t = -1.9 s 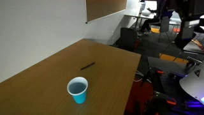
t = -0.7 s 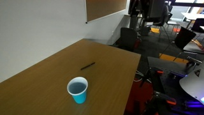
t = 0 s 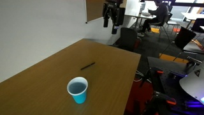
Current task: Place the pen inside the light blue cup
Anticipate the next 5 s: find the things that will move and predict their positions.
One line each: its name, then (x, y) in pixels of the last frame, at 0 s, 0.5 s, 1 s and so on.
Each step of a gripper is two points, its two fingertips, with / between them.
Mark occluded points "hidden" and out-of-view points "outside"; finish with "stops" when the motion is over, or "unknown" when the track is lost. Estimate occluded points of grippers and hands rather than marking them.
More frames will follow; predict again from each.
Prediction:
gripper: (105, 27)/(113, 34) (97, 33)/(102, 41) (96, 33)/(101, 41) (94, 40)/(100, 47) (92, 45)/(98, 51) (92, 52)/(98, 58) (88, 56)/(95, 62) (86, 59)/(92, 64) (86, 59)/(93, 65) (87, 61)/(93, 66) (88, 64)/(91, 67)

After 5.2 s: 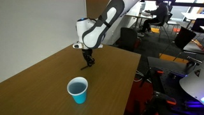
black pen: (88, 66) (87, 65) (82, 60) (82, 61) (82, 63) (83, 64) (83, 66) (84, 68) (83, 70) (78, 74) (77, 81)
gripper: (89, 65)/(90, 66) (89, 65)/(89, 65) (83, 59)/(84, 60) (80, 56)/(81, 56) (81, 59)/(83, 60) (84, 64)/(85, 64) (83, 65)/(85, 65) (85, 70)/(87, 70) (84, 71)/(86, 70) (78, 77)/(80, 76) (78, 78)/(80, 78)

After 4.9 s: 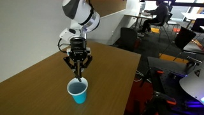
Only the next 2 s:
black pen: (77, 76) (77, 92) stops
gripper: (77, 78)/(80, 78) (75, 80)/(83, 79) (69, 80)/(88, 78) (65, 78)/(87, 75) (66, 66)/(91, 64)

